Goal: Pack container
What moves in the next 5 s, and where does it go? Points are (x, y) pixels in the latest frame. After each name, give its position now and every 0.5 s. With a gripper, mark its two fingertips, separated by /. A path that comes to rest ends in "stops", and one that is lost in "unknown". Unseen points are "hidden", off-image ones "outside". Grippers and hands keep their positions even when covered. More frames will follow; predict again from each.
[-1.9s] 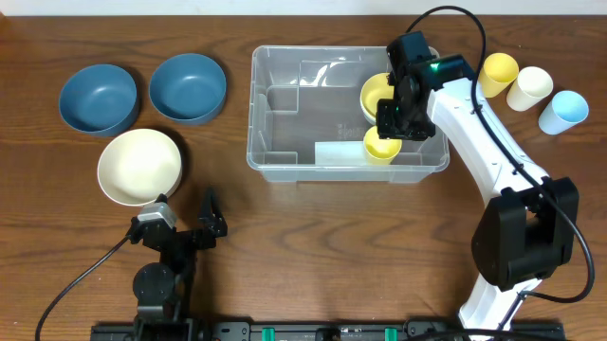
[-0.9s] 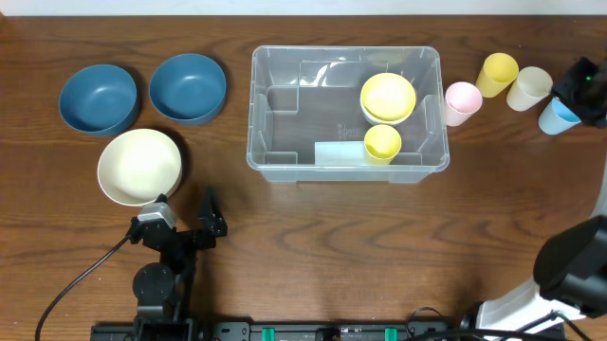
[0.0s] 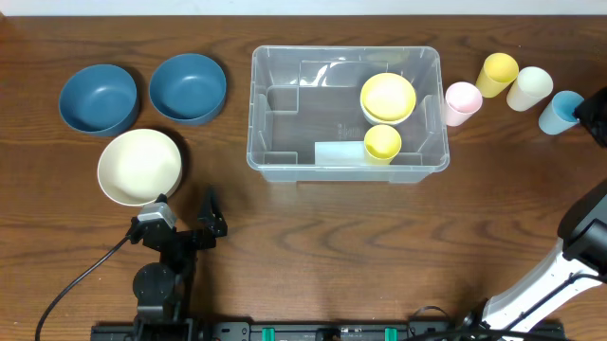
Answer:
light blue cup: (561, 112) (560, 114) (568, 104) (519, 83) (405, 91) (386, 124) (385, 139) stops
robot's right gripper: (582, 116)/(595, 131) (578, 115)/(590, 129) (574, 132)/(574, 132) (560, 75)/(560, 75) (408, 95)/(408, 95) (404, 131)/(404, 131) (393, 139)/(413, 141) (399, 94)/(419, 97) (478, 89)/(495, 97) (473, 100)/(485, 107) (472, 115)/(472, 115)

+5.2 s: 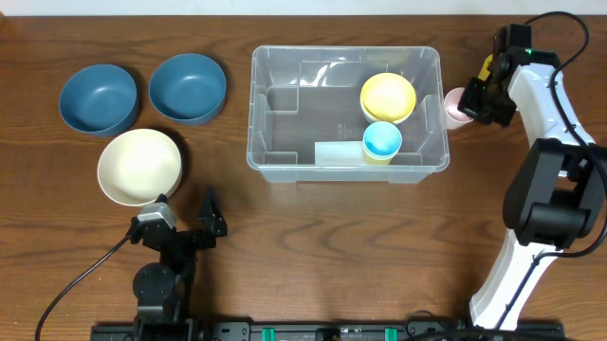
pink cup: (459, 108) (473, 106) (442, 91) (400, 103) (381, 120) (381, 128) (382, 135) stops
robot's right gripper: (473, 117)/(473, 117) (490, 116)/(490, 116) (493, 83)/(493, 83) (405, 105)/(405, 105) (401, 126)/(401, 126) (390, 131)/(413, 133) (392, 100)/(424, 104) (509, 62)/(537, 79) (534, 82)/(557, 99) (533, 89)/(554, 105) (539, 97)/(547, 103)

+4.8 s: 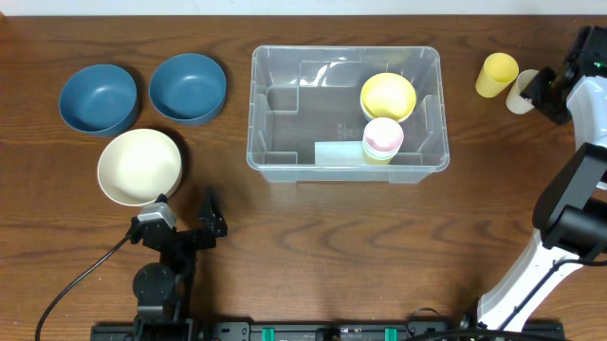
cream cup: (525, 92) (521, 95) (520, 106) (539, 86) (468, 95) (401, 112) (391, 133) (387, 134) stops
robot's right gripper: (532, 94)/(550, 108) (541, 104)/(542, 105) (537, 116)/(537, 116) (564, 97)/(564, 97) (491, 96)/(491, 96) (425, 113)/(425, 113) (410, 133)/(418, 134) (394, 117)/(423, 121) (487, 57)/(513, 71) (504, 77)/(525, 91) (502, 73)/(522, 87)

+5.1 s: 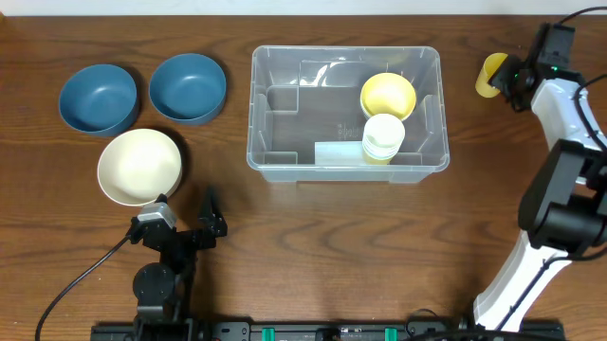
yellow cup: (494, 75) (491, 81) (522, 60) (427, 93) (410, 109) (394, 126) (389, 128) stops
robot's left gripper: (165, 194)/(210, 188) (165, 194)/(210, 188) (165, 194)/(210, 188) (165, 194)/(210, 188) (165, 194)/(210, 188) (165, 194)/(210, 188) (165, 194)/(210, 188) (165, 194)/(210, 188) (165, 194)/(210, 188) (168, 209)/(208, 196) (139, 183)/(195, 170)
robot's right gripper: (499, 77)/(518, 91) (506, 93)/(506, 93) (538, 70)/(538, 70) (445, 96)/(445, 96) (422, 118)/(422, 118) (405, 123)/(419, 126) (389, 116)/(423, 123) (461, 98)/(503, 123) (489, 124)/(534, 152) (511, 131)/(552, 164) (511, 131)/(552, 164)

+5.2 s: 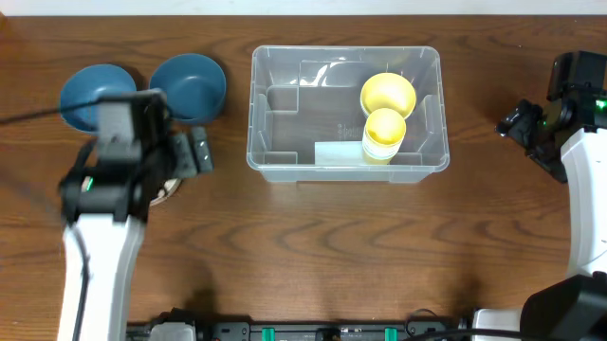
cream bowl: (139, 167) (139, 167) (139, 167) (139, 167) (139, 167) (139, 169) (137, 176) (139, 179) (185, 141) (256, 79) (292, 72)
robot's left gripper: (148, 150)/(203, 142) (160, 154)/(207, 149) (177, 163)/(192, 162) (179, 160)/(189, 160) (176, 158)/(191, 157) (166, 159)/(182, 157) (175, 163)/(175, 163) (178, 170)/(179, 170) (199, 128)/(200, 128) (291, 107)/(292, 107) (333, 98)/(334, 98)

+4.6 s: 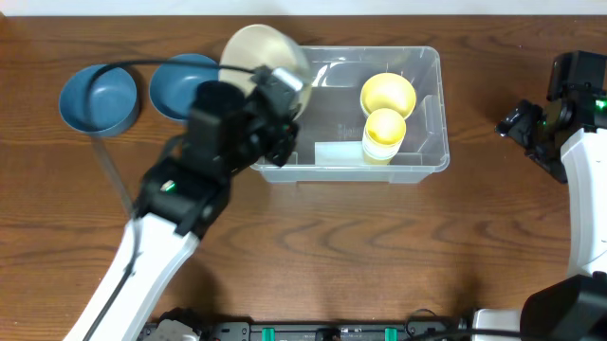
cream bowl: (266, 71) (296, 72) (307, 89) (317, 107) (324, 119) stops
robot's left gripper: (301, 102)/(302, 103) (333, 100)/(334, 101) (332, 113)/(333, 114) (333, 120)/(334, 121) (332, 119)/(334, 121) (310, 99)/(323, 107) (183, 95)/(205, 91) (152, 100)/(173, 78) (171, 113)/(182, 86) (176, 124)/(187, 97) (183, 131)/(191, 110)

